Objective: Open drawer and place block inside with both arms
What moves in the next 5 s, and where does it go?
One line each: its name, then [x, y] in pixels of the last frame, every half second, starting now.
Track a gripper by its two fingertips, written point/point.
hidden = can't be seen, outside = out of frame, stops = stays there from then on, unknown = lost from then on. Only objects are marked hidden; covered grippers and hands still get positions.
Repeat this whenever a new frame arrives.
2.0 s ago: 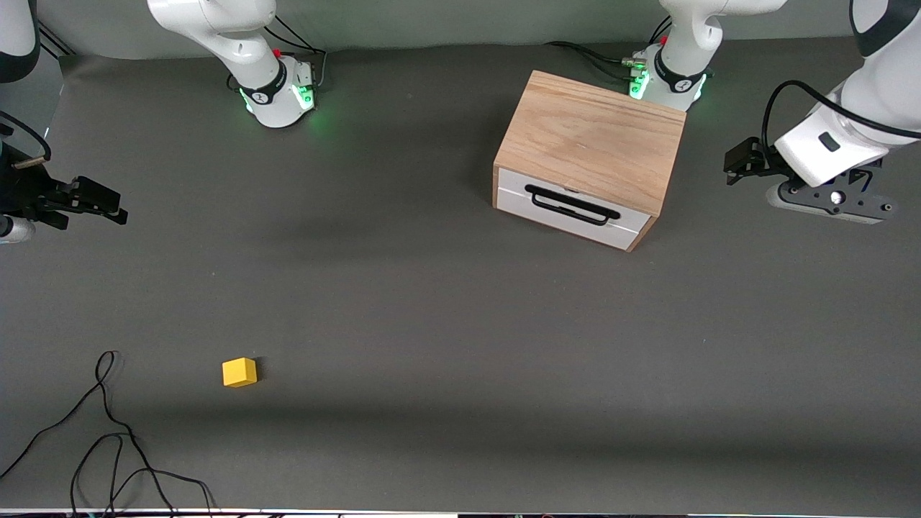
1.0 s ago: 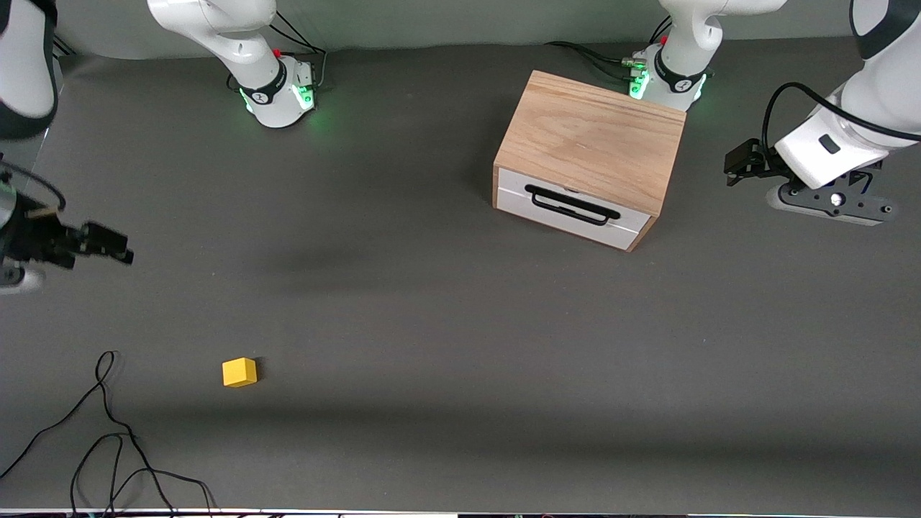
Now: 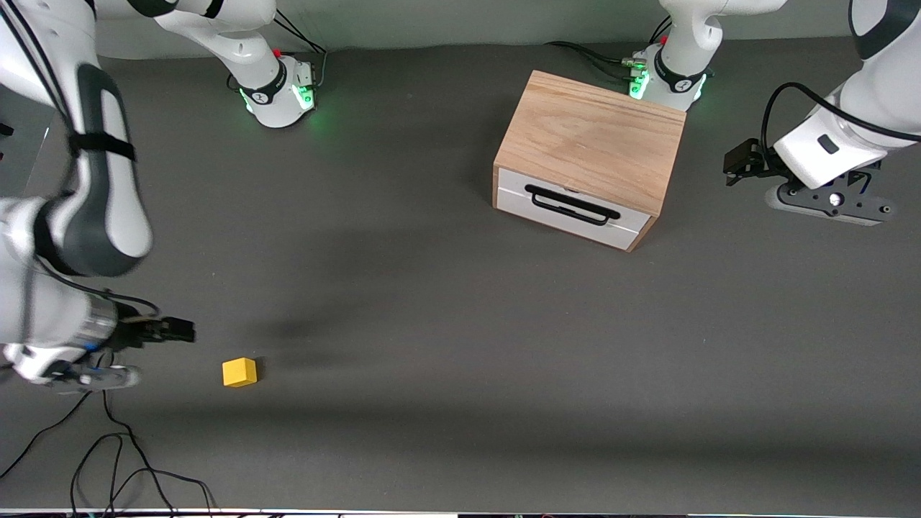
yellow block: [239, 373] [239, 373] [239, 373] [239, 373] [235, 370] [179, 326] [127, 245] [132, 222] [135, 227] stops
white-fronted wooden drawer with black handle: [578, 189] [578, 189] [578, 189] [578, 189] [578, 189] [578, 189] [578, 189] [577, 195] [567, 214] [563, 221] [563, 222]
robot's left gripper: [731, 180]/[791, 190] [710, 178]/[770, 176] [632, 190]/[678, 165] [556, 212]/[586, 174] [551, 229]/[570, 191] [555, 237]/[572, 200] [551, 248]/[568, 212] [545, 260]/[562, 224] [532, 294]/[549, 257] stops
robot's right gripper: [144, 342]/[191, 337] [192, 361]/[233, 356] [208, 375]/[247, 371] [217, 376]/[254, 372] [224, 375]/[247, 372] [167, 332]/[195, 328] [115, 251]/[145, 248] [121, 224]/[150, 222] [123, 229]/[152, 228] stops

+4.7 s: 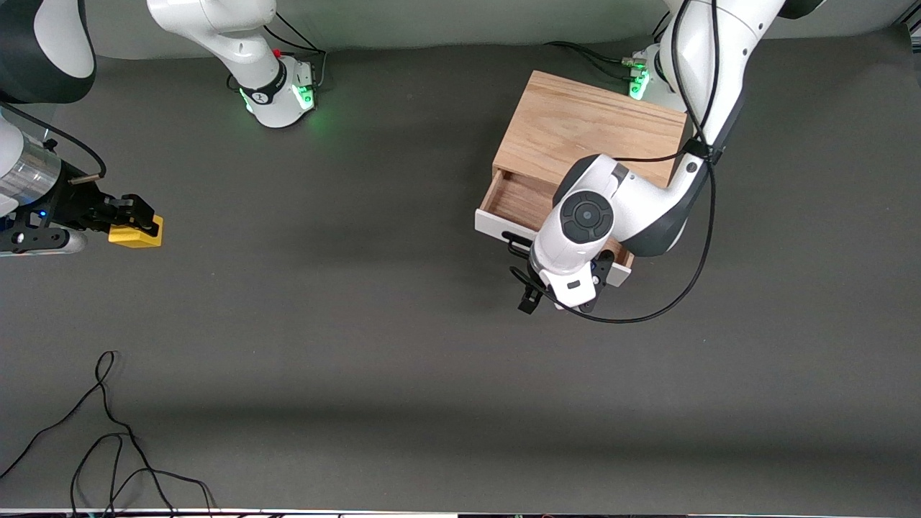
yellow block: [137, 230] [137, 231] [138, 231] [138, 232] [193, 220] [332, 190] [471, 180] [509, 197] [522, 206] hidden hidden
robot's left gripper: [526, 302]/[543, 266] [532, 290]/[550, 251] [538, 281]/[556, 242] [580, 238]/[608, 198] [690, 166]/[744, 132] [755, 198]/[820, 196] [757, 227]/[823, 231] [756, 225]/[821, 229] [766, 210]/[833, 212] [763, 193]/[828, 193] [751, 198]/[816, 200]
robot's right gripper: [125, 233]/[154, 232] [125, 234]/[154, 232] [126, 234]/[155, 232] [126, 234]/[156, 232] [166, 227]/[195, 227] [320, 177]/[349, 182] [461, 172]/[488, 181] [508, 185]/[532, 194] [512, 205]/[535, 213] [512, 214]/[535, 223] [506, 206]/[546, 221]

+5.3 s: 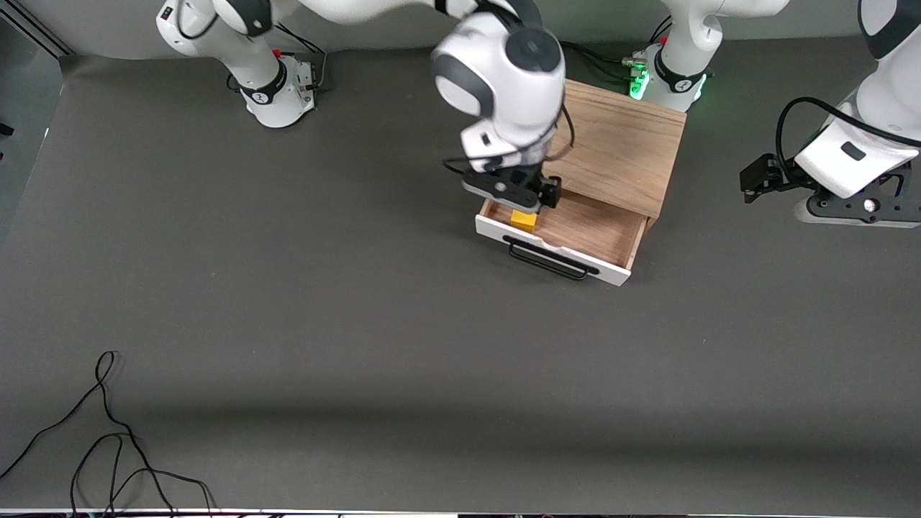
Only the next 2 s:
robot's right gripper: [493, 193]/[536, 210] [342, 200]/[392, 219] [160, 202]/[216, 206] [67, 216]/[124, 214] [41, 217]/[96, 217]

